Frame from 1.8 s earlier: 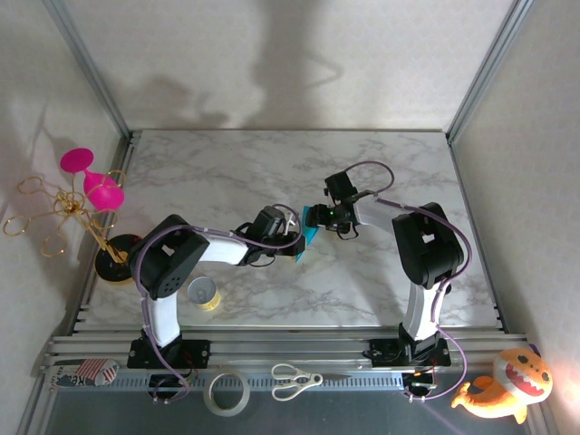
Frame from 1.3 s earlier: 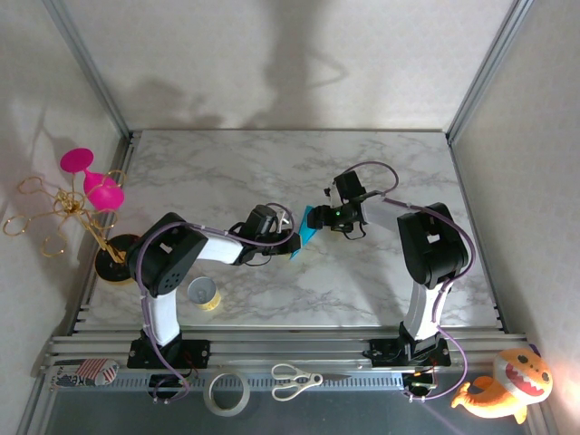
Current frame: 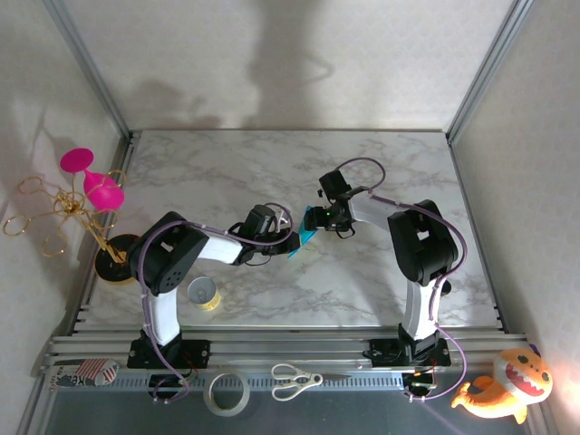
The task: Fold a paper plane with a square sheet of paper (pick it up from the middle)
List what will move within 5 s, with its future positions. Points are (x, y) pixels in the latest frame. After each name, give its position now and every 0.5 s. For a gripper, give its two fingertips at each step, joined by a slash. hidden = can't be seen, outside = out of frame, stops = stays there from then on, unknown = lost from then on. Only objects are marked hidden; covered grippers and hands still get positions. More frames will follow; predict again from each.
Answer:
robot's right gripper: (310, 229)/(330, 229) (309, 228)/(328, 228) (307, 223)/(322, 224) (303, 224)/(305, 225) (303, 231)/(305, 231) stops

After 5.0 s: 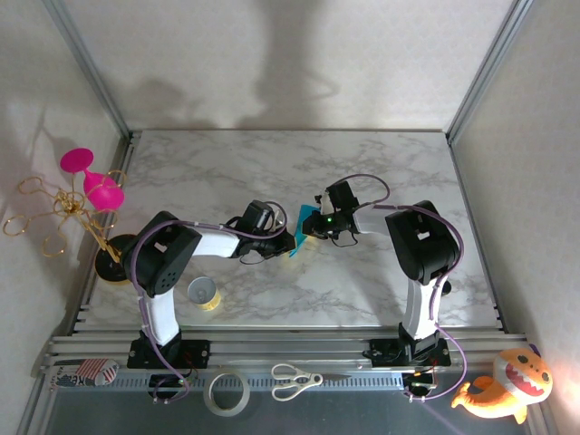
robot's left gripper: (295, 247)/(296, 247) (286, 244)/(292, 242) (304, 239)/(305, 239) (302, 246)/(303, 246) (301, 247)/(303, 246) (297, 243)/(298, 243) (299, 248)/(299, 248) (299, 249)/(299, 249) (294, 254)/(294, 254) (289, 247)/(290, 247) (294, 241)/(294, 241)

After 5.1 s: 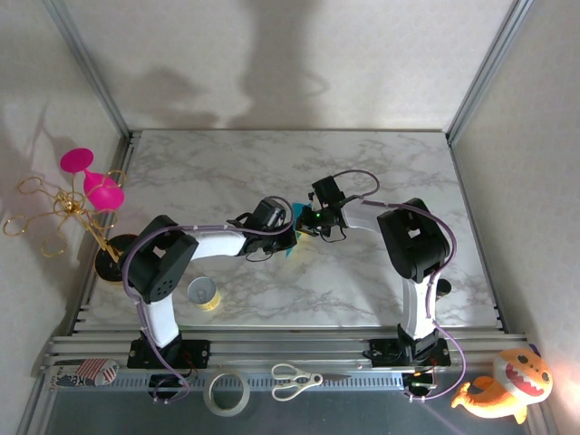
robot's left gripper: (294, 240)/(294, 240) (292, 241)/(292, 241) (292, 241)/(292, 241) (295, 233)/(295, 232) (296, 227)/(296, 227) (295, 227)/(295, 227) (294, 228)/(294, 228) (293, 227)/(293, 227) (255, 203)/(270, 195) (212, 216)/(236, 202) (208, 220)/(233, 205)
robot's right gripper: (297, 230)/(299, 231) (306, 218)/(307, 218) (304, 215)/(305, 215) (305, 216)/(306, 216) (305, 215)/(305, 216) (304, 221)/(304, 221) (308, 214)/(308, 214) (330, 191)/(331, 191) (321, 196)/(333, 199) (284, 216)/(301, 219) (295, 221)/(306, 224)

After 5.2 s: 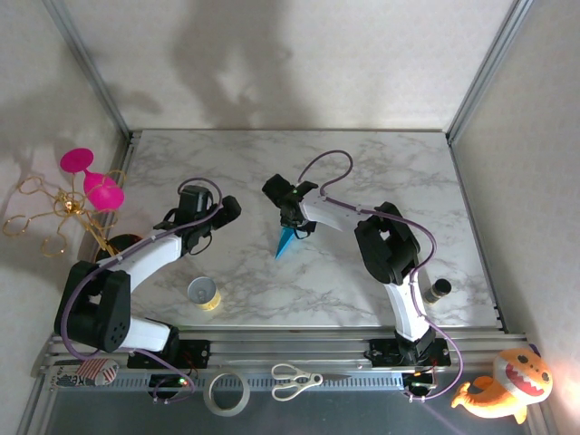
blue folded paper plane: (291, 227) (273, 212) (268, 231) (273, 231) (277, 232) (280, 232) stops
robot's left gripper: (208, 220)/(233, 206) (198, 221)/(219, 203) (213, 232)/(230, 213) (246, 244)/(257, 232) (263, 236)/(267, 230) (267, 232)/(267, 232) (258, 225)/(258, 225) (251, 233)/(255, 230) (277, 229)/(284, 226) (275, 242)/(286, 238) (276, 243)/(295, 237)
robot's right gripper: (300, 222)/(304, 223) (283, 206)/(284, 206) (279, 223)/(280, 223) (289, 224)/(290, 224) (290, 225)/(291, 225) (291, 225)/(292, 225) (298, 227)/(299, 227) stops

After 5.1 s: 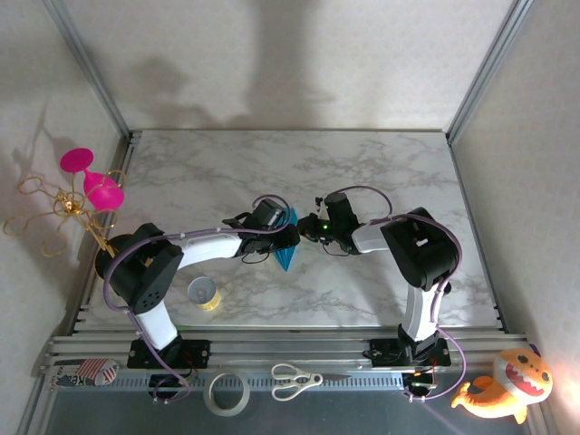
blue folded paper plane: (284, 234) (283, 234) (284, 216) (286, 199) (287, 188) stops
robot's left gripper: (276, 243)/(295, 238) (279, 245)/(291, 242) (282, 243)/(286, 243) (284, 212)/(285, 212) (288, 195)/(290, 195) (284, 198)/(292, 198) (283, 198)/(292, 197) (282, 194)/(294, 192) (272, 168)/(288, 163) (179, 190)/(212, 176) (134, 236)/(165, 217)
robot's right gripper: (295, 229)/(296, 229) (296, 229)/(296, 229) (294, 226)/(300, 230) (315, 197)/(337, 204) (332, 198)/(355, 207) (330, 200)/(352, 209) (329, 203)/(351, 211) (328, 203)/(351, 211) (331, 192)/(359, 201) (368, 171)/(402, 179) (395, 207)/(428, 216)

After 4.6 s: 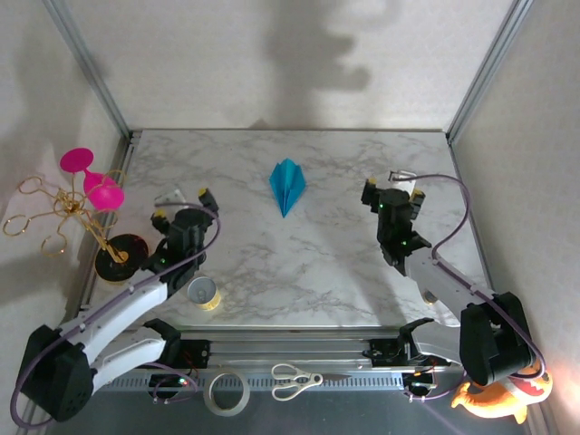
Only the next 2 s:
robot's left gripper: (165, 206)/(198, 191) (133, 236)/(165, 218) (152, 223)/(184, 215) (168, 211)/(198, 208) (165, 209)/(196, 203)
robot's right gripper: (376, 181)/(410, 190) (396, 211)/(429, 219) (388, 207)/(421, 211) stops

